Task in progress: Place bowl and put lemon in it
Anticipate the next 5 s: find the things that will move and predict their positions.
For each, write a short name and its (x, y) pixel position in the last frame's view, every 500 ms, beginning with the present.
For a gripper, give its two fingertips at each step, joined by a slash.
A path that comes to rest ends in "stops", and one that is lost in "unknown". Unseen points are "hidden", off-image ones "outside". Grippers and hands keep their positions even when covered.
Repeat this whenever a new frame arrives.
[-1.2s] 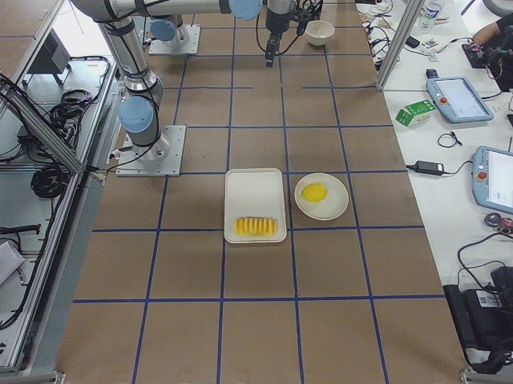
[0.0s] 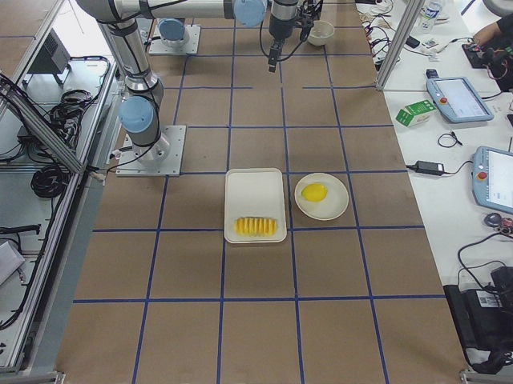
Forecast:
small white bowl: (320, 33) (320, 33) (320, 33) (316, 33) (309, 34) (301, 36) (287, 56) (279, 72) hidden hidden hidden
yellow lemon: (314, 192) (314, 192) (314, 192) (314, 192) (314, 192) (314, 192) (311, 186) (311, 163) (310, 134) (308, 115) (305, 99)
right gripper: (272, 72)/(273, 66) (290, 109)/(290, 102) (307, 146)/(308, 138) (315, 172)/(315, 162) (315, 187)/(315, 176) (314, 201)/(314, 189) (310, 195)/(311, 183) (309, 170)/(310, 160) (307, 142)/(309, 132) (305, 123)/(307, 113) (303, 106)/(304, 97)
left gripper: outside outside (320, 34)/(320, 29) (315, 33)/(316, 29) (307, 32)/(308, 28) (299, 32)/(300, 29) (285, 50)/(286, 48) (278, 67)/(278, 64) (281, 69)/(281, 66) outside outside

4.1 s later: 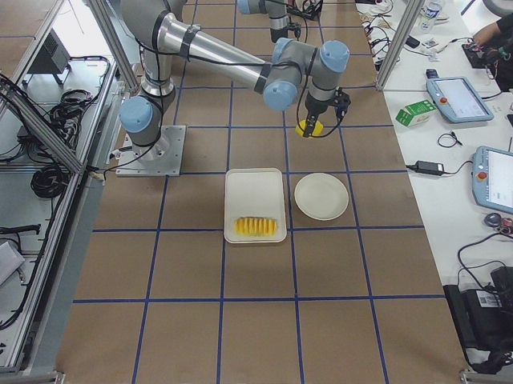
yellow lemon: (309, 128) (307, 112) (305, 95) (302, 79) (299, 75) (296, 72) (293, 70) (290, 73) (288, 76) stops
right gripper: (307, 136)/(309, 126) (305, 119)/(306, 109) (303, 103)/(304, 93) (301, 86)/(301, 77) (297, 82)/(298, 73) (293, 78)/(295, 70) (291, 75)/(293, 67) (292, 73)/(294, 65) stops

